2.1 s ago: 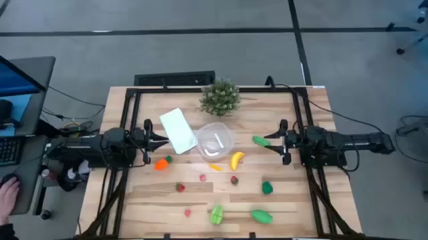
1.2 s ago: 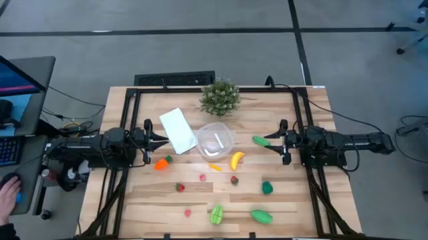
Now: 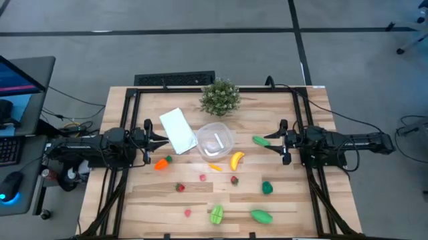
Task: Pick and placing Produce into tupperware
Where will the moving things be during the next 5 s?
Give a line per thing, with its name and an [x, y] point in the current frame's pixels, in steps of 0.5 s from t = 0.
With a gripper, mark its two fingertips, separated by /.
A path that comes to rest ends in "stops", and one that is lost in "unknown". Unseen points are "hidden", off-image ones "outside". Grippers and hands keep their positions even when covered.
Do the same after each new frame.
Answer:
robot's right gripper: [264, 146]/[264, 138] [264, 146]/[264, 138] [264, 146]/[264, 138] [264, 146]/[264, 138] [264, 146]/[264, 138] [264, 145]/[264, 138] [264, 145]/[264, 138] [265, 141]/[265, 134] [269, 132]/[270, 124] [258, 132]/[260, 126] [257, 133]/[260, 126]

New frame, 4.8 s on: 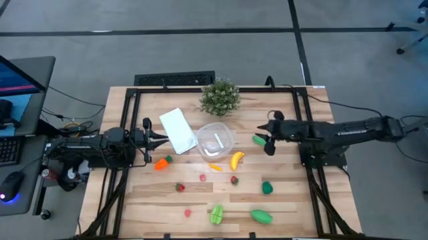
robot's right gripper: [255, 133]/[257, 128] [262, 136]/[265, 128] [261, 143]/[264, 134] [260, 144]/[263, 134] [260, 144]/[263, 135] [261, 146]/[264, 137] [260, 144]/[262, 138] [260, 144]/[262, 138] [259, 144]/[261, 140] [259, 146]/[261, 141] [257, 143]/[259, 138]

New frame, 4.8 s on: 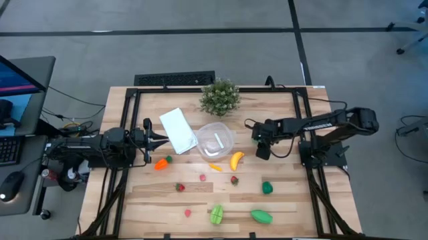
green toy cucumber: [261, 140] [251, 138] [241, 136] [227, 137] [218, 137] stops
robot's left gripper: [169, 138]/[169, 140] [169, 138]/[169, 140] [169, 138]/[169, 140] [169, 138]/[169, 140] [169, 138]/[169, 140] [169, 139]/[169, 141] [169, 139]/[169, 141] [169, 139]/[169, 141] [169, 142]/[169, 144] [171, 152]/[170, 155] [171, 145]/[172, 147]
robot's right gripper: [258, 145]/[260, 140] [251, 141]/[252, 136] [237, 139]/[237, 133] [223, 140]/[223, 134] [212, 144]/[212, 137] [214, 138]/[215, 132] [216, 137]/[217, 131] [216, 138]/[218, 131] [220, 146]/[220, 138] [242, 168]/[239, 159] [244, 171]/[242, 164]

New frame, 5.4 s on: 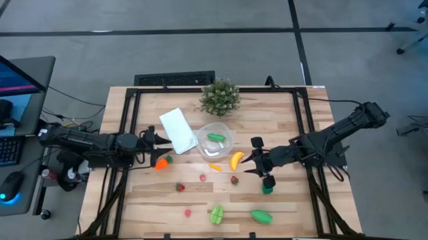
robot's left gripper: [172, 142]/[173, 149] [169, 133]/[173, 142] [169, 156]/[169, 164] [162, 151]/[165, 159] [163, 155]/[166, 165] [159, 154]/[164, 164] [161, 156]/[165, 166] [162, 157]/[167, 167] stops

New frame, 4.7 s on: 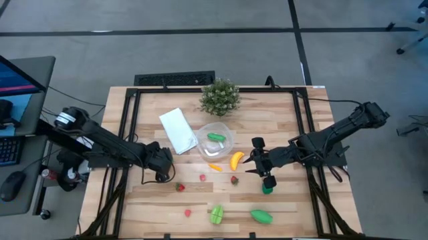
orange toy carrot: hidden hidden hidden hidden hidden hidden hidden hidden [178, 163] [184, 157] [195, 147]
robot's left gripper: [165, 159]/[168, 169] [165, 160]/[168, 168] [165, 160]/[167, 168] [165, 160]/[168, 168] [165, 161]/[167, 168] [165, 160]/[167, 168] [165, 161]/[168, 168] [166, 161]/[168, 168] [173, 161]/[174, 169] [191, 146]/[192, 154] [199, 140]/[200, 149]

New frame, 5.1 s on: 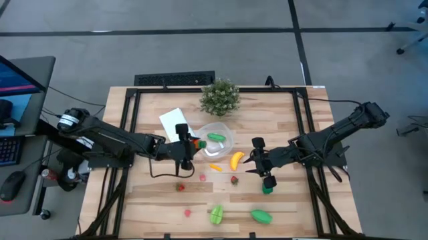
orange toy carrot: [197, 145] [209, 139] [211, 138] [211, 138] [211, 141] [210, 142] stops
robot's left gripper: [201, 139]/[202, 147] [213, 132]/[214, 140] [215, 132]/[215, 140] [214, 134]/[213, 142] [214, 138]/[213, 145] [215, 138]/[214, 145] [215, 136]/[214, 145] [212, 137]/[210, 147] [182, 154]/[180, 164] [170, 160]/[170, 171] [167, 159]/[169, 169]
robot's right gripper: [246, 171]/[244, 164] [246, 171]/[244, 164] [247, 170]/[245, 163] [246, 171]/[244, 163] [245, 171]/[243, 164] [245, 171]/[244, 164] [245, 170]/[243, 163] [245, 167]/[243, 160] [245, 158]/[244, 152] stops

